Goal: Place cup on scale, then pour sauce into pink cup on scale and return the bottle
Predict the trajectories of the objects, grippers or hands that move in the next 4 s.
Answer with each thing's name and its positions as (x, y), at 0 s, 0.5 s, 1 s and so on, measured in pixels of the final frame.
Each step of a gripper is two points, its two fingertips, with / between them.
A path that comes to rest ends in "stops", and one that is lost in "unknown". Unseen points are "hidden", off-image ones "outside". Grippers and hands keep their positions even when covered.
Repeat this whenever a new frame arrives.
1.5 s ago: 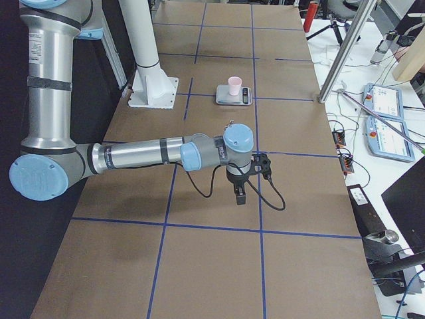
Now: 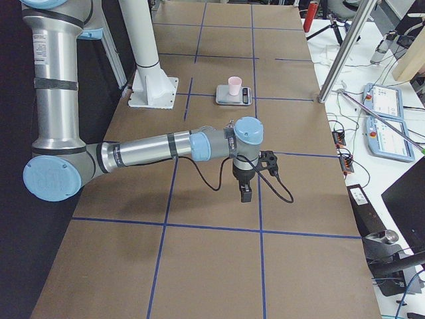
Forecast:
robot's right gripper: (239, 180)/(244, 201) (239, 181)/(243, 201) (239, 183)/(243, 203) (238, 186)/(241, 206) (234, 189)/(236, 211) stops

